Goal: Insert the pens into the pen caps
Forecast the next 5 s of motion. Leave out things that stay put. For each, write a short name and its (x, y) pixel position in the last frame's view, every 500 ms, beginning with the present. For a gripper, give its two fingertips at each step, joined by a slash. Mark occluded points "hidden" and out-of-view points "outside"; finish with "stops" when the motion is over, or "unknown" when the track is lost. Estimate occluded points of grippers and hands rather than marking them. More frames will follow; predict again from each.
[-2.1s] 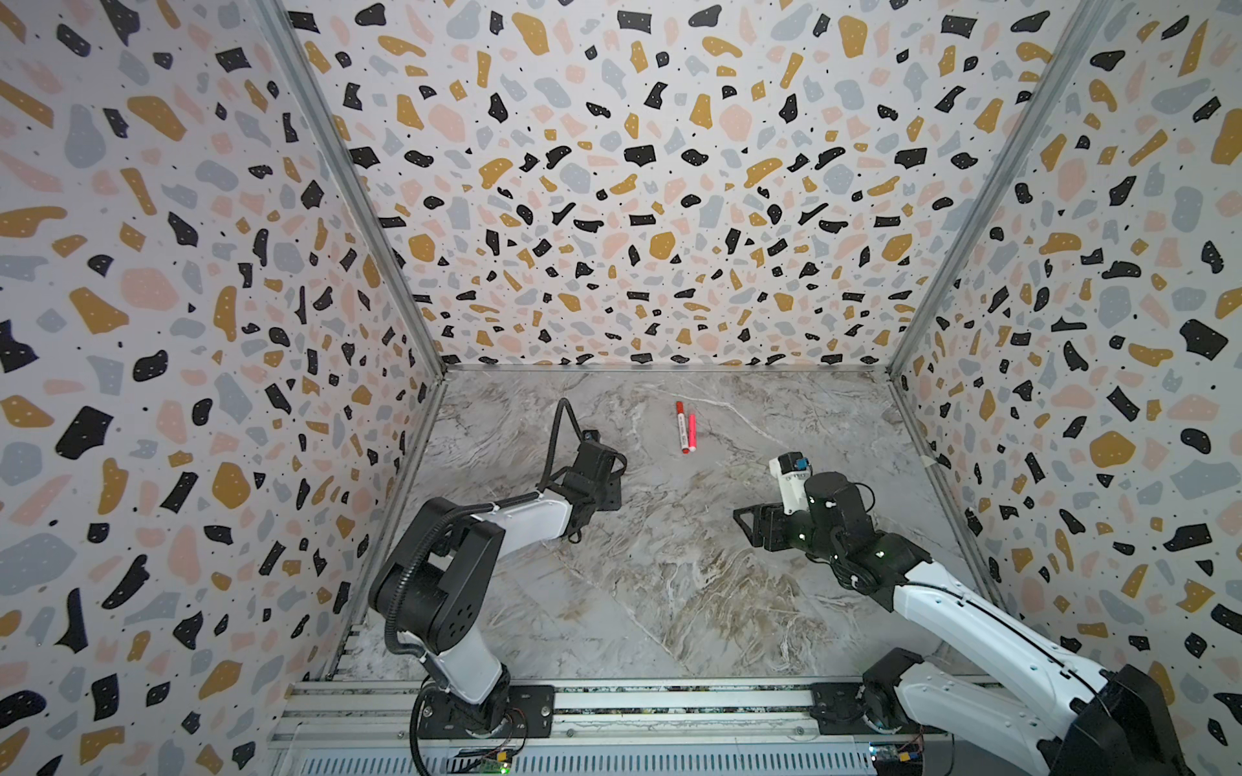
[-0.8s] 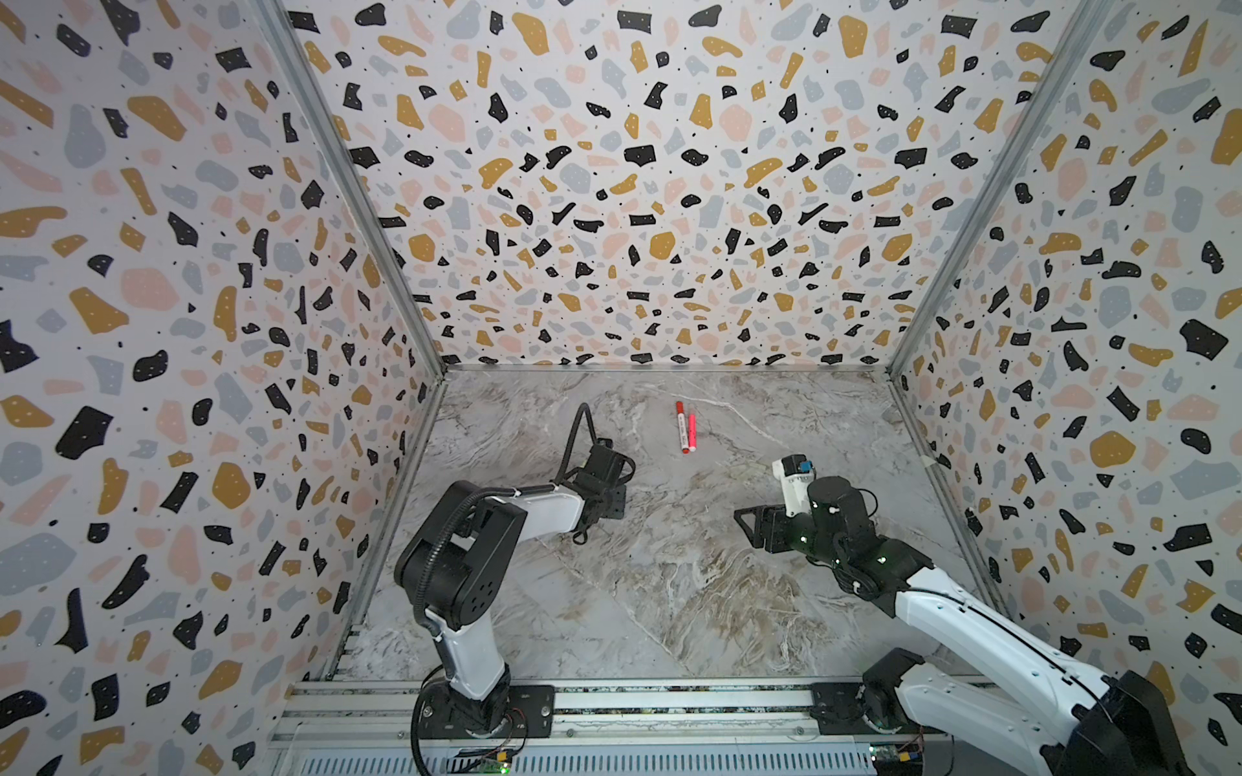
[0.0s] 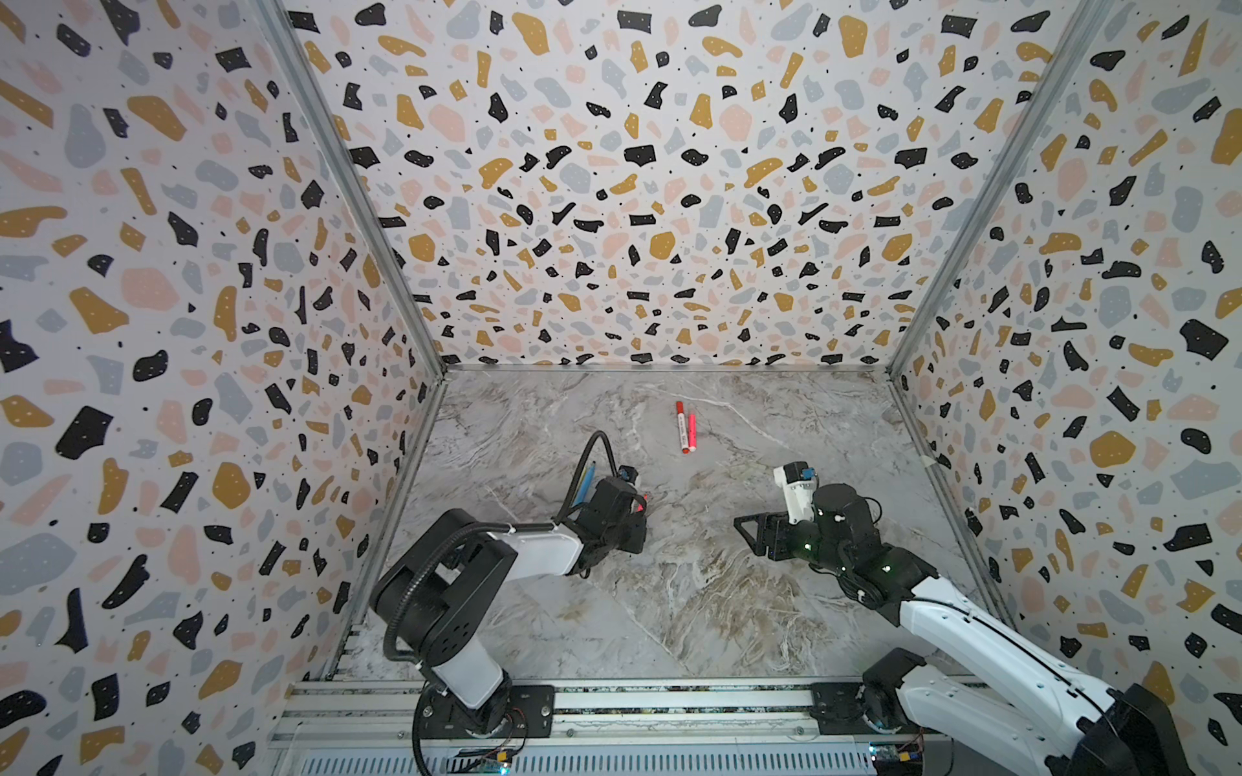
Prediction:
pink highlighter pen: (637, 506) (677, 537) (688, 537) (695, 539) stops
robot's left gripper: (636, 521)/(640, 522) (673, 547)/(677, 549) (687, 545)/(691, 547) (691, 551)/(696, 553) (693, 553)/(698, 556) (693, 554)/(700, 558) stops
robot's right gripper: (735, 519)/(759, 517) (723, 533)/(741, 530) (712, 535)/(723, 534) (695, 537)/(703, 536) stops

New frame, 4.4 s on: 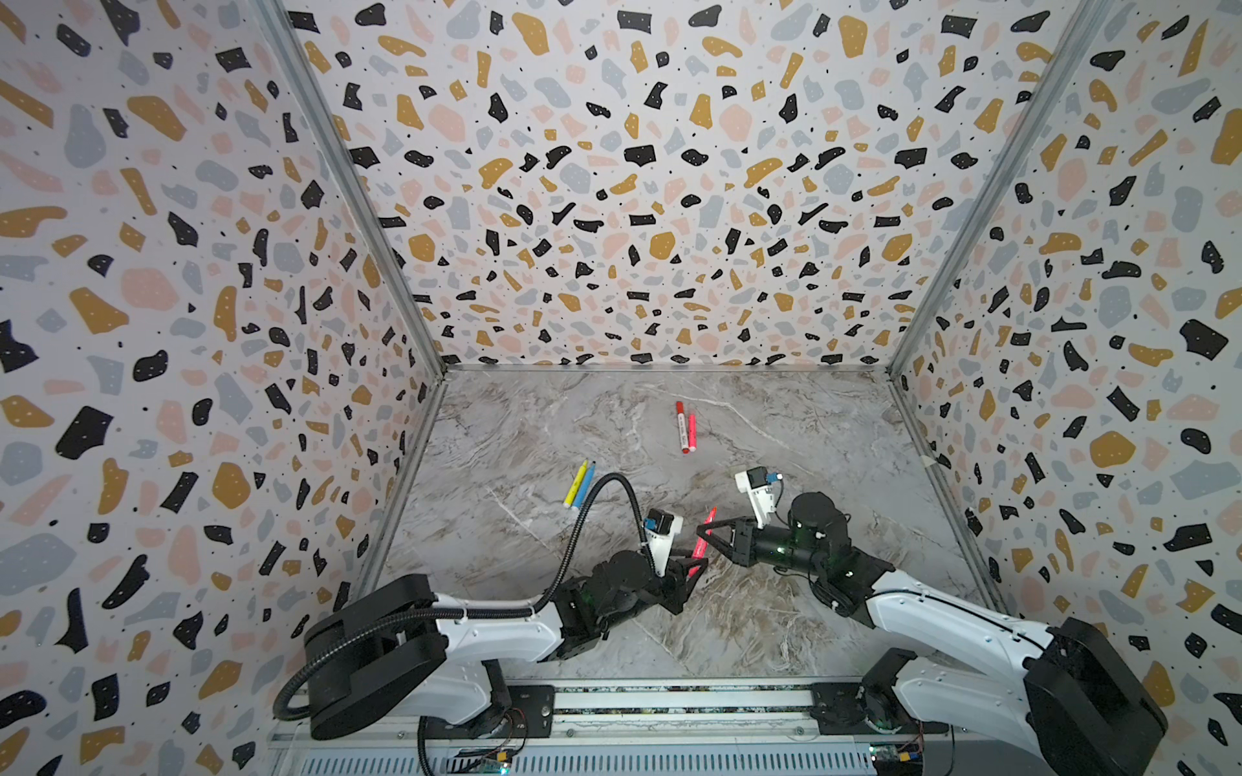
pink highlighter pen: (702, 539) (702, 541) (701, 542) (701, 543) (701, 543) (701, 543) (701, 543) (693, 537) (670, 553) (660, 555) (656, 553)
robot's left gripper: (695, 556)/(707, 563) (696, 558)/(706, 564) (700, 556)/(703, 558) (699, 558)/(708, 563) (703, 560)/(706, 562) (700, 559)/(708, 563) (703, 560)/(707, 562) (696, 554)/(700, 556) (674, 566)/(678, 568) (664, 574)/(668, 575) (660, 570)/(664, 572)
robot's right gripper: (698, 529)/(701, 528) (696, 534)/(699, 533) (696, 537)/(698, 536) (696, 537)/(698, 536) (696, 537)/(699, 537) (696, 539)/(698, 538) (694, 539)/(697, 538) (700, 523)/(715, 520) (739, 472)/(756, 475) (742, 465)/(755, 467) (739, 462)/(752, 464)

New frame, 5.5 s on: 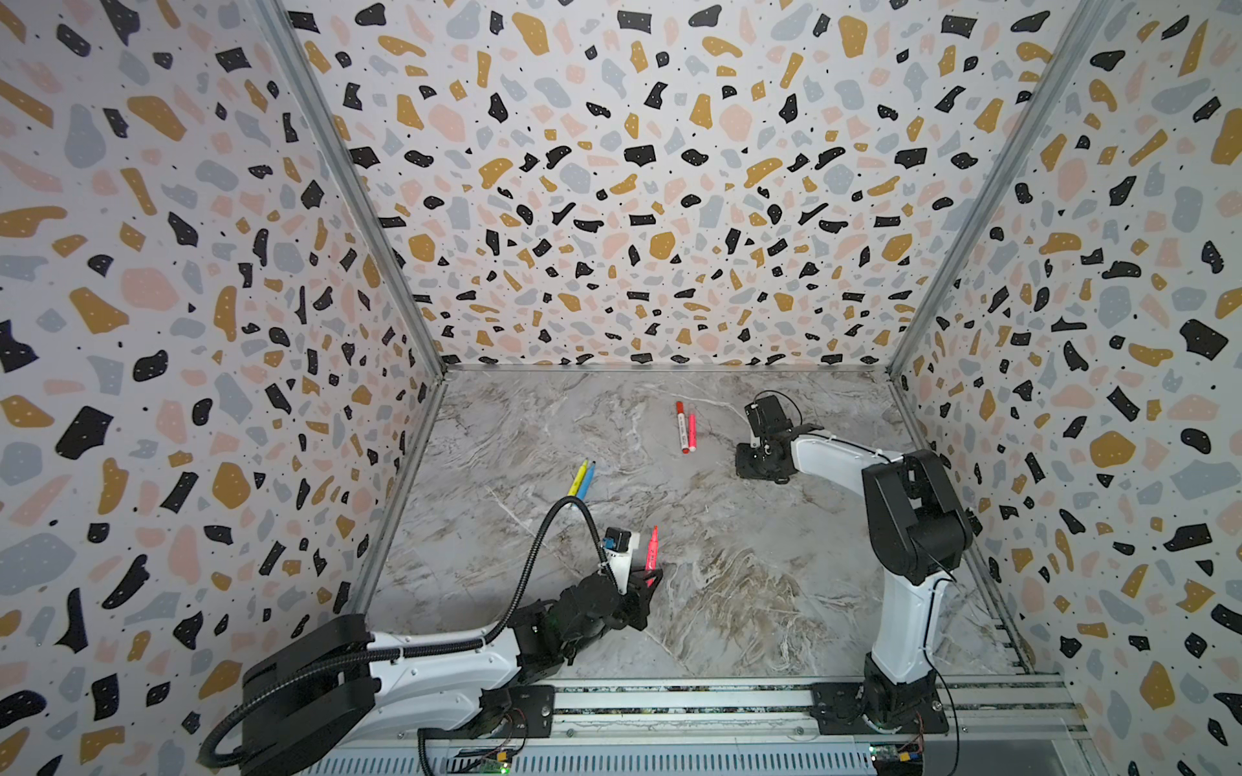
pink highlighter pen: (652, 553) (652, 553) (650, 552) (647, 550) (650, 550) (676, 557) (699, 559) (702, 557) (701, 556) (699, 550) (691, 549)
translucent pen cap: hidden hidden hidden hidden (718, 468) (713, 485) (708, 501) (706, 510) (706, 521) (703, 521) (694, 520)
robot's left gripper: (656, 571)/(660, 572) (656, 570)/(660, 572) (655, 570)/(659, 571) (653, 566)/(657, 567) (650, 566)/(654, 568) (686, 580)/(690, 583) (705, 580)/(708, 583) (709, 577)/(713, 579) (708, 576)/(712, 579) (708, 566)/(712, 568) (697, 564)/(701, 566)
robot's right gripper: (740, 464)/(753, 465) (739, 467)/(750, 469) (733, 475)/(743, 475) (730, 482)/(735, 482) (717, 477)/(722, 476) (714, 490)/(716, 488) (710, 502)/(711, 500) (709, 510)/(709, 508) (708, 522)/(709, 520) (708, 534)/(709, 526) (710, 507)/(719, 494)

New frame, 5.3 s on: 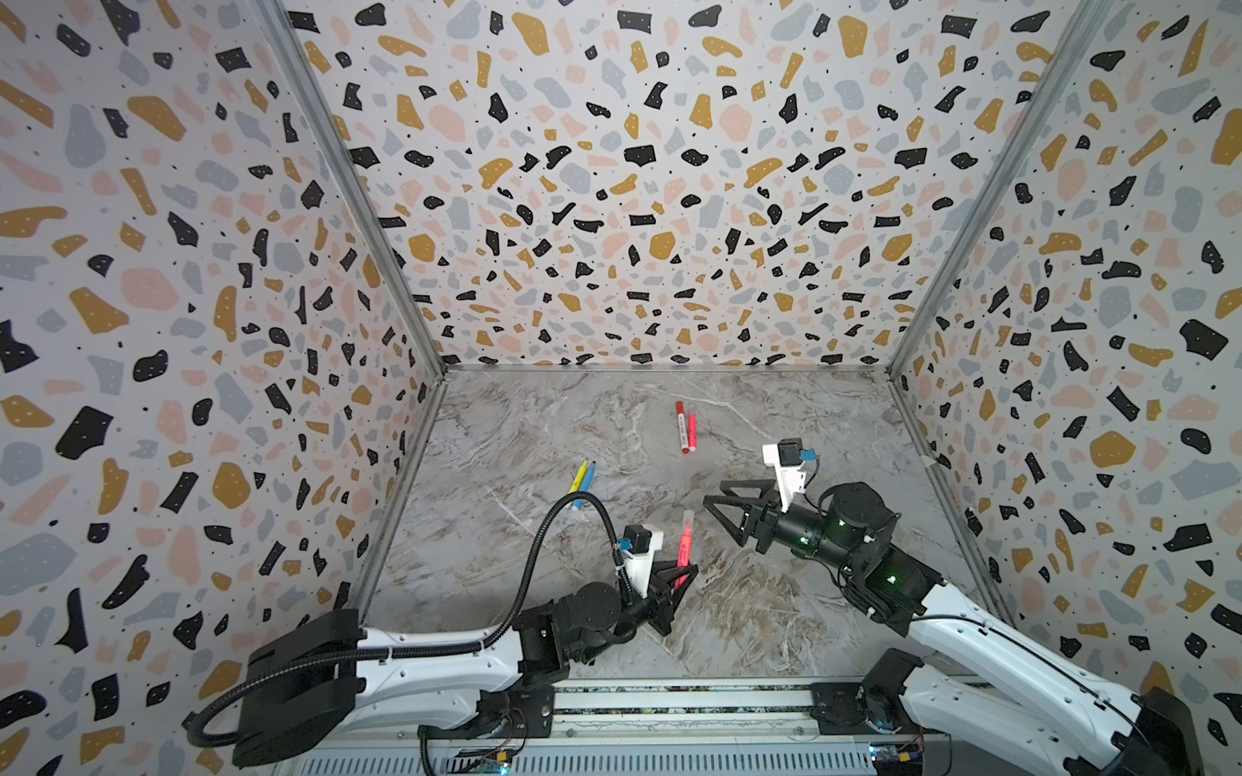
pink highlighter pen: (683, 551) (676, 555) (673, 557) (673, 557) (670, 566) (662, 581) (656, 581) (655, 567) (656, 549) stops
translucent pen cap: (687, 522) (680, 526) (677, 528) (677, 528) (676, 539) (668, 555) (660, 555) (656, 540) (654, 522) stops
robot's left gripper: (692, 566)/(695, 568) (686, 567)/(690, 570) (680, 570)/(683, 573) (680, 570)/(683, 573) (678, 572)/(682, 575) (666, 594)/(670, 597) (665, 585)/(669, 587) (664, 587)/(668, 590) (668, 559)/(672, 561) stops
robot's right gripper: (708, 501)/(721, 487) (695, 479)/(713, 466) (670, 491)/(687, 479) (659, 515)/(673, 502) (660, 527)/(662, 524) (653, 555)/(656, 554) (649, 544)/(653, 542) (646, 547)/(650, 545) (673, 529)/(688, 516) (660, 539)/(673, 527) (636, 505)/(650, 495)

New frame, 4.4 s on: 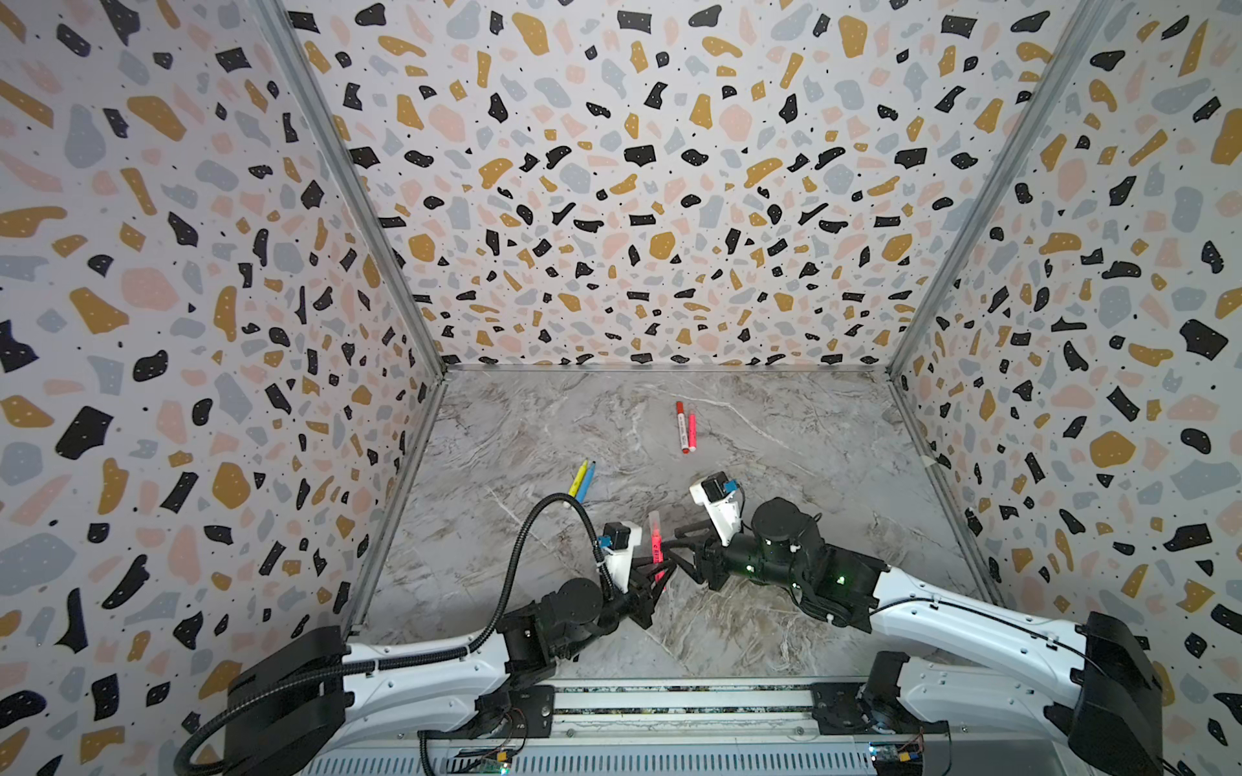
pink highlighter pen: (656, 549) (656, 549) (655, 555) (649, 576) (643, 572) (641, 548) (644, 538) (648, 541) (654, 530) (689, 478) (711, 448)
translucent pen cap: (654, 522) (654, 522) (654, 528) (654, 537) hidden (639, 520) (640, 511) (644, 514) (652, 504) (691, 456) (711, 430)
robot's left gripper: (669, 560)/(673, 562) (670, 560)/(673, 562) (670, 560)/(674, 562) (661, 587)/(665, 589) (650, 595)/(653, 598) (653, 552)/(656, 555) (659, 548)/(663, 550) (662, 550)/(666, 553) (657, 547)/(668, 554) (625, 540)/(649, 547) (609, 543)/(633, 548)
robot's right gripper: (662, 544)/(673, 533) (642, 505)/(656, 493) (634, 506)/(637, 504) (634, 542)/(638, 540) (629, 551)/(634, 551) (645, 548)/(666, 536) (659, 529)/(673, 517) (640, 536)/(651, 525) (641, 538)/(644, 535) (683, 458)/(688, 457) (706, 425)/(711, 426)

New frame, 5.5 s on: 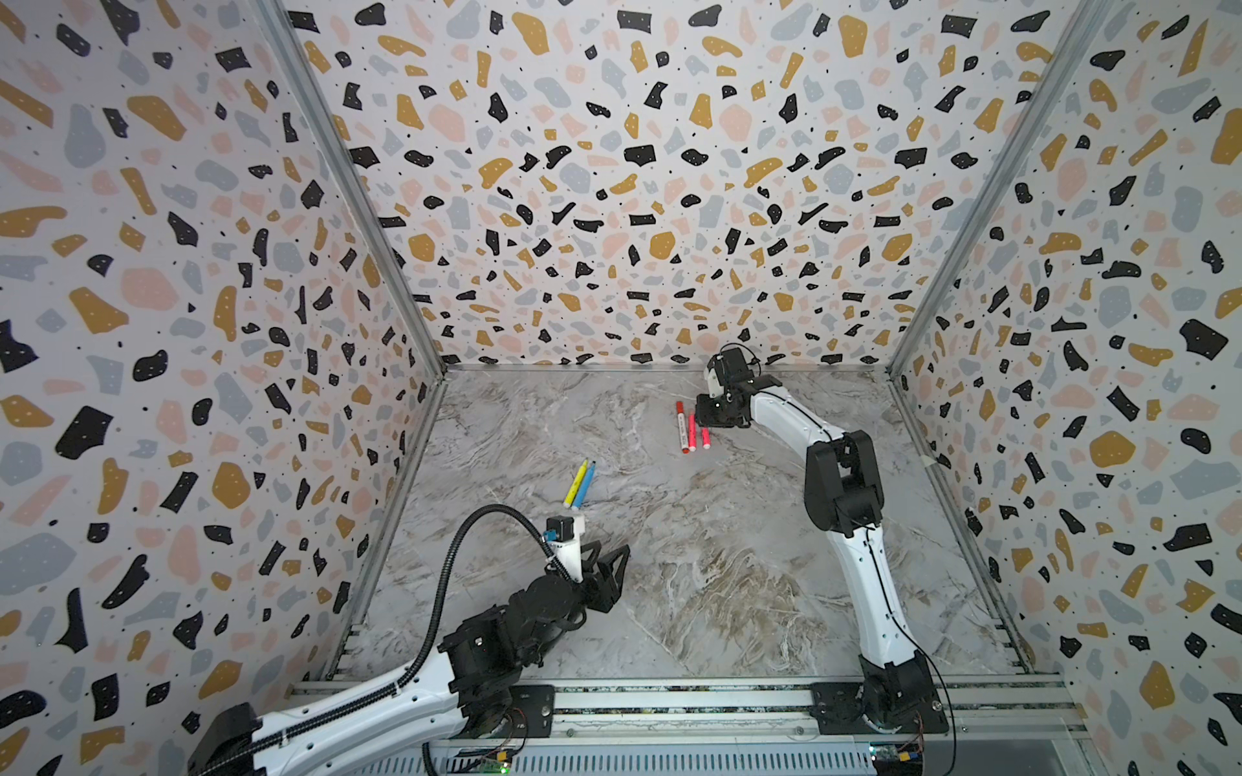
blue highlighter pen: (586, 485) (586, 485) hidden hidden hidden hidden hidden hidden (663, 521) (692, 547) (701, 553)
robot's left gripper: (603, 544)/(627, 548) (599, 535)/(626, 539) (589, 496)/(617, 495) (579, 486)/(605, 484) (577, 484)/(600, 484) (578, 482)/(597, 481) (581, 488)/(598, 488) (631, 506)/(634, 507) (654, 535)/(657, 536) (686, 566)/(688, 568) (694, 576)/(696, 578)
robot's right gripper: (694, 414)/(706, 415) (697, 411)/(713, 412) (709, 416)/(728, 412) (725, 513)/(742, 501) (741, 543)/(758, 533) (743, 546)/(760, 538) (744, 546)/(760, 539) (744, 545)/(759, 538) (741, 545)/(757, 537) (716, 551)/(726, 544) (688, 556)/(692, 553)

